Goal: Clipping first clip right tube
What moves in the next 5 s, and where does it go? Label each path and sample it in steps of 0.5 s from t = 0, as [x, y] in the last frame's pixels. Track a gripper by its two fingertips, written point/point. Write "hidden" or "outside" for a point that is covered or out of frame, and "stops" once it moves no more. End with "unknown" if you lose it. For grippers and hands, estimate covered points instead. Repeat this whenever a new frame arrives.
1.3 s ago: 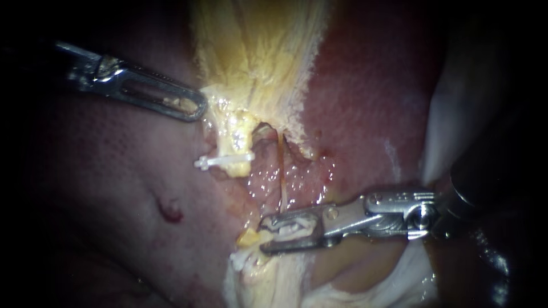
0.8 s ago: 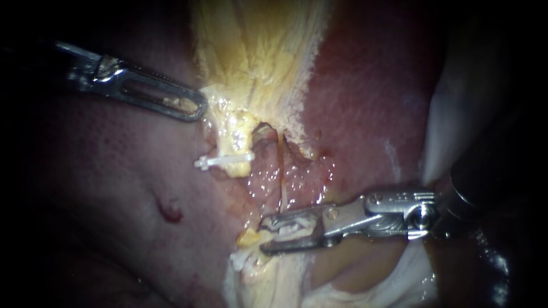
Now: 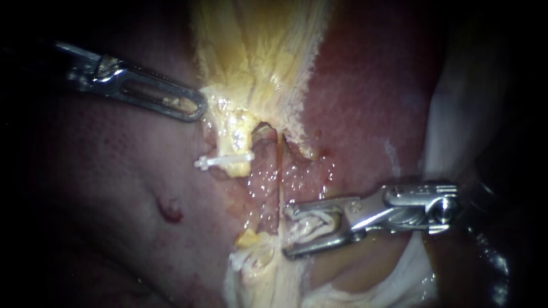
white surgical clip: [309, 226] [313, 220] [316, 214] [311, 208] [305, 205] [292, 210] [285, 219] [285, 230] [285, 240] [285, 244] [279, 243]
right gripper: [285, 210]/[284, 252] [289, 204]/[289, 246] [293, 198]/[293, 240] [289, 192]/[287, 235] [284, 189]/[280, 232] [269, 196]/[269, 238] [258, 207]/[263, 250] [255, 218]/[262, 262] [252, 229]/[261, 274] [252, 232]/[261, 279] [246, 231]/[256, 277]

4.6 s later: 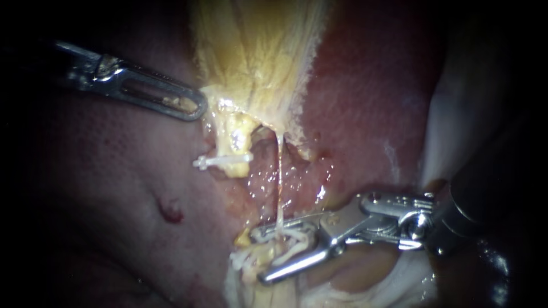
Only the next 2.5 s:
white surgical clip: [284, 245] [277, 242] [279, 234] [278, 234] [275, 236] [277, 230]
right gripper: [252, 233]/[260, 280] [244, 231]/[254, 276] [242, 223]/[255, 266] [243, 226]/[254, 264] [243, 235]/[248, 254] [245, 231]/[248, 243]

